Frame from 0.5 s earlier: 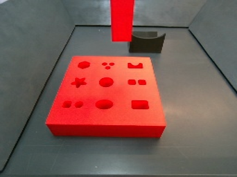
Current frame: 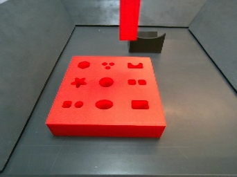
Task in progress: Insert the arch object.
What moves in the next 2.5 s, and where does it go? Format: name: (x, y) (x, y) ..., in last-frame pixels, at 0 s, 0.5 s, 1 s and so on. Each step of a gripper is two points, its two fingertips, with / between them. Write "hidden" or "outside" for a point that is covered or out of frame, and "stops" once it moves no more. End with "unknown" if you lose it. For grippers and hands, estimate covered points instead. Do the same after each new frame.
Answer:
red arch peg: (130, 7) (139, 17) (141, 28) (143, 39) (135, 41) (135, 54)
robot gripper: outside outside (131, 10)/(155, 9) (133, 24)/(155, 23) (126, 28)/(147, 28) (126, 41)/(147, 41)

